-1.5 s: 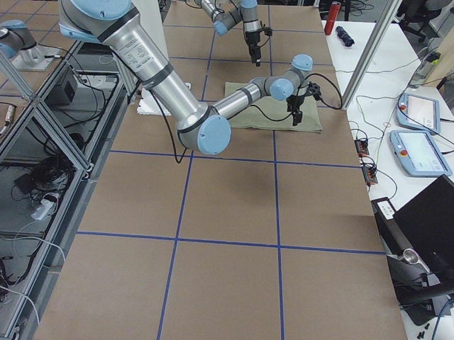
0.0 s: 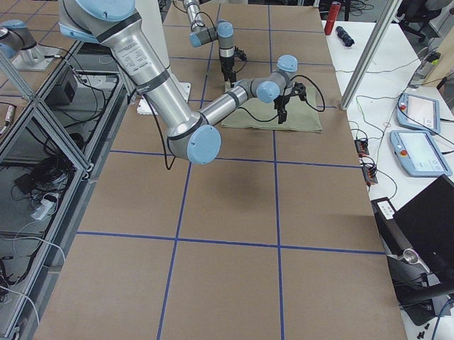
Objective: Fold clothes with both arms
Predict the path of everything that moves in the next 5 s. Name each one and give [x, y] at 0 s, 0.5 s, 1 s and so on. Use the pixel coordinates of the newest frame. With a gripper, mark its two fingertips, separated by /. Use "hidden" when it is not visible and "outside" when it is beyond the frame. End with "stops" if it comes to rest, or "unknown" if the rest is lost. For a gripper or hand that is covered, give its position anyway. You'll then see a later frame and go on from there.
robot's left gripper: [227, 82]/[232, 87] [227, 82]/[232, 88] [227, 83]/[231, 88] [227, 84]/[231, 88] [226, 85]/[230, 89] [227, 86]/[229, 89] [229, 87]/[229, 87] [229, 86]/[230, 86] [224, 84]/[224, 84] stops
robot's right gripper: [276, 110]/[280, 123] [276, 110]/[280, 124] [276, 110]/[280, 124] [276, 111]/[280, 124] [276, 112]/[280, 125] [277, 113]/[280, 126] [277, 112]/[281, 125] [266, 106]/[267, 120] [246, 100]/[242, 113] [233, 105]/[225, 117] [228, 111]/[219, 121]

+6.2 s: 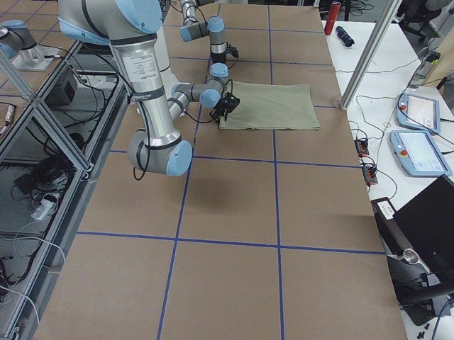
olive green garment: [268, 107] [266, 107] [264, 106] [258, 105] [251, 104] [253, 103] [258, 103] [261, 103] [262, 103] stops
robot's left gripper: [222, 84]/[222, 84] [222, 84]/[222, 85] [219, 84]/[219, 84] [202, 78]/[202, 79] [203, 73]/[203, 73] [225, 69]/[225, 69] [239, 72]/[239, 72] [258, 72]/[259, 72] [266, 73]/[266, 73] [277, 71]/[280, 73] [279, 65]/[287, 71]
robot's right gripper: [223, 116]/[217, 122] [220, 116]/[219, 116] [219, 112]/[219, 113] [208, 102]/[208, 103] [209, 96]/[209, 97] [234, 92]/[233, 93] [257, 93]/[257, 94] [267, 96]/[267, 96] [272, 97]/[271, 98] [284, 98]/[282, 102] [295, 98]/[287, 110]

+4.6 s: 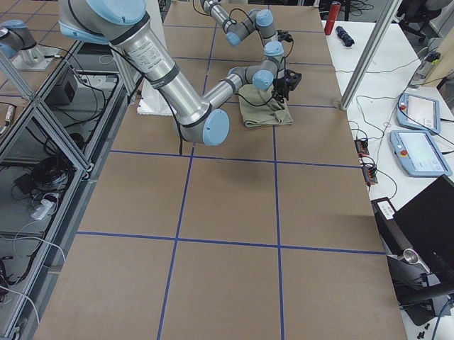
robot's left gripper: [278, 70]/[282, 73] [279, 65]/[287, 70] [279, 60]/[285, 66] [283, 48]/[288, 55] [283, 45]/[287, 52] [283, 44]/[288, 51] [283, 44]/[288, 51] [285, 34]/[288, 41] [282, 11]/[281, 19] outside/[273, 0] outside
robot's right gripper: [286, 98]/[283, 103] [295, 98]/[287, 110] [282, 90]/[276, 102] [263, 93]/[260, 105] [270, 97]/[269, 108] [283, 104]/[282, 115] [294, 107]/[294, 118] [302, 114]/[304, 127] [303, 134]/[308, 149] [297, 166]/[305, 185] [287, 185]/[296, 206]

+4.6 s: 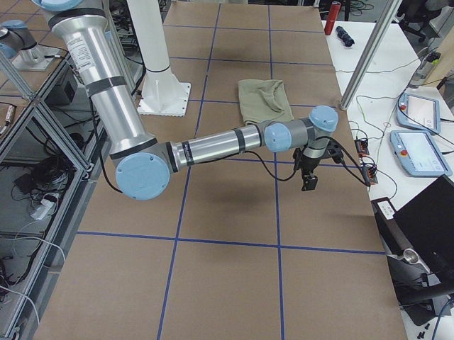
robot's left gripper: outside outside/[269, 0] outside/[263, 2] outside/[256, 3] stops
robot's right gripper: [296, 170]/[304, 189] [287, 185]/[295, 206] [276, 195]/[282, 218] [267, 206]/[269, 232] [246, 218]/[245, 244] stops

